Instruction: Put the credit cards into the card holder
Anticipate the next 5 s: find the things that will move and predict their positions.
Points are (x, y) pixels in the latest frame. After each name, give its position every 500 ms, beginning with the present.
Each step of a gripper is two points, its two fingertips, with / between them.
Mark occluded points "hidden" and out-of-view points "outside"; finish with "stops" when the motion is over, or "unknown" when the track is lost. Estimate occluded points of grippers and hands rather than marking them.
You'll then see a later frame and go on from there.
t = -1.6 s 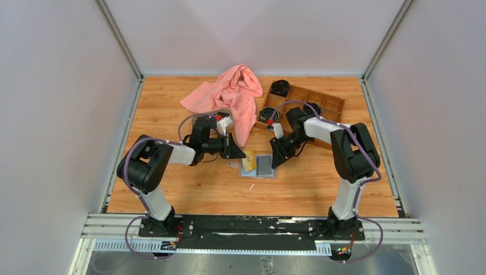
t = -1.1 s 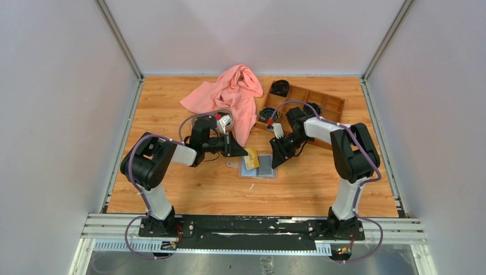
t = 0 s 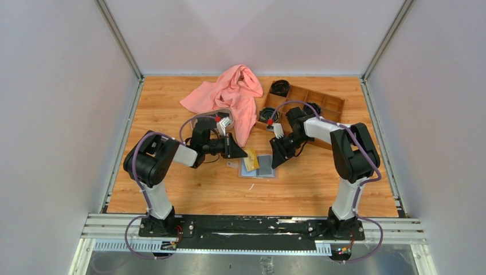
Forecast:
robot's left gripper: (247, 155)/(247, 155) (247, 156)/(247, 156) (246, 156)/(246, 156) (245, 158)/(245, 158) (248, 161)/(248, 161) (251, 160)/(251, 160) stops

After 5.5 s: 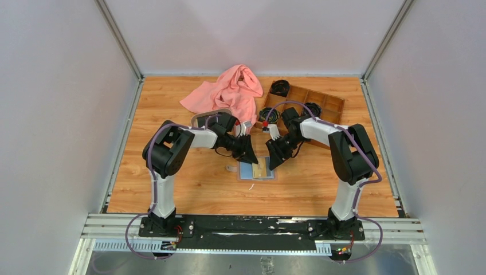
robot's left gripper: (255, 163)/(258, 162) (252, 163)/(256, 162) (249, 163)/(253, 163) (248, 164)/(248, 164) (254, 167)/(254, 167) (256, 167)/(256, 167) (248, 155)/(250, 155) (224, 151)/(236, 156) (211, 159)/(227, 162) (215, 170)/(228, 169) (221, 166)/(235, 167)
robot's right gripper: (270, 169)/(273, 166) (270, 169)/(273, 166) (270, 169)/(273, 166) (269, 169)/(273, 166) (269, 169)/(273, 166) (269, 169)/(273, 166) (272, 163)/(276, 158) (284, 148)/(287, 139) (278, 163)/(279, 148) (279, 168)/(282, 156) (279, 169)/(282, 157)

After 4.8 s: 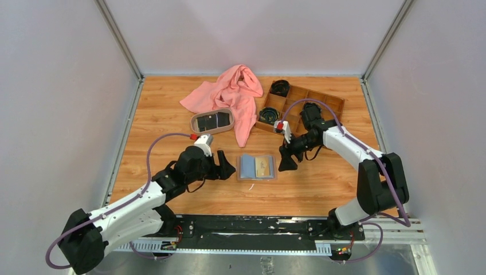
robot's left gripper: (219, 167)/(235, 168) (223, 163)/(238, 165) (223, 166)/(232, 167) (230, 166)/(231, 166) (230, 170)/(230, 170) (229, 175)/(229, 175) (232, 175)/(232, 175) (238, 170)/(238, 170) (245, 163)/(245, 163) (260, 155)/(260, 155) (267, 158)/(267, 158)
robot's right gripper: (279, 169)/(281, 158) (279, 169)/(282, 158) (279, 169)/(282, 158) (278, 169)/(281, 158) (276, 168)/(281, 159) (270, 166)/(278, 161) (263, 169)/(271, 166) (261, 170)/(268, 167) (261, 170)/(268, 168) (267, 163)/(274, 160) (270, 161)/(275, 158)

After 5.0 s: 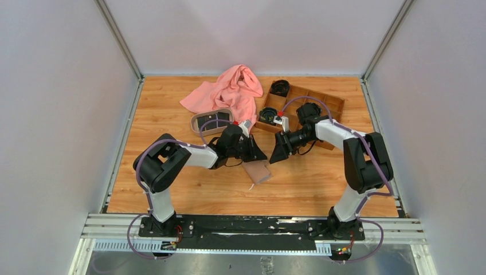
pink-brown card holder with blue lining: (257, 172) (257, 171) (257, 170) (257, 169) (257, 169) (257, 169) (257, 169) (257, 169) (257, 169) (257, 161) (260, 167)
robot's left gripper: (267, 158)/(267, 158) (266, 157)/(266, 157) (265, 156)/(268, 155) (239, 150)/(251, 149) (224, 167)/(237, 166) (230, 173)/(242, 169) (244, 169)/(252, 163) (252, 166)/(255, 163) (254, 164)/(256, 163) (251, 157)/(254, 159) (259, 163)/(261, 167)
robot's right gripper: (270, 162)/(275, 158) (265, 169)/(269, 167) (267, 170)/(267, 170) (267, 169)/(267, 169) (267, 169)/(267, 169) (267, 170)/(267, 169) (267, 170)/(267, 170) (267, 169)/(267, 169) (267, 169)/(268, 169) (281, 153)/(283, 149) (297, 142)/(300, 138)

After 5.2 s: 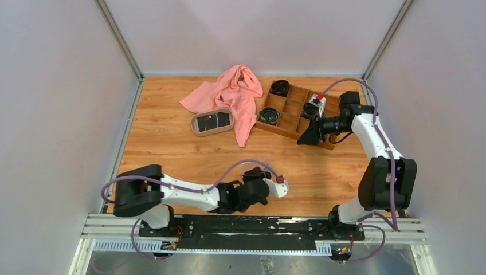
pink-brown card holder with blue lining: (261, 172) (260, 172) (261, 179) stops
robot's left gripper: (259, 168)/(261, 172) (266, 174)/(266, 177) (270, 175)/(270, 190) (270, 184)/(273, 206) (256, 177)/(266, 201) (233, 147)/(249, 163) (225, 146)/(241, 157) (216, 147)/(234, 157) (215, 147)/(233, 157) (225, 154)/(240, 163) (247, 166)/(252, 169)
robot's right gripper: (297, 142)/(300, 138) (297, 142)/(300, 138) (297, 142)/(299, 139) (297, 142)/(300, 139) (298, 143)/(300, 138) (295, 147)/(299, 129) (284, 154)/(286, 135) (279, 159)/(283, 141) (275, 166)/(277, 150) (266, 176)/(267, 167) (269, 178)/(269, 174)

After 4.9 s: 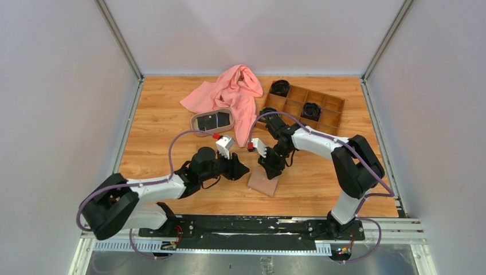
robot's left gripper: (244, 166)/(249, 169) (259, 173)/(260, 173) (261, 174)/(261, 174) (261, 174)/(261, 174) (261, 175)/(261, 175) (259, 172)/(261, 173) (243, 165)/(249, 170) (237, 162)/(248, 172) (256, 155)/(263, 160) (263, 161)/(266, 164) (265, 165)/(266, 166)
robot's right gripper: (269, 178)/(269, 174) (269, 179)/(270, 174) (271, 174)/(272, 168) (276, 181)/(277, 174) (273, 185)/(275, 182) (274, 177)/(274, 177) (278, 180)/(276, 177) (279, 164)/(276, 155) (278, 182)/(277, 180) (274, 179)/(274, 177) (274, 179)/(274, 178)

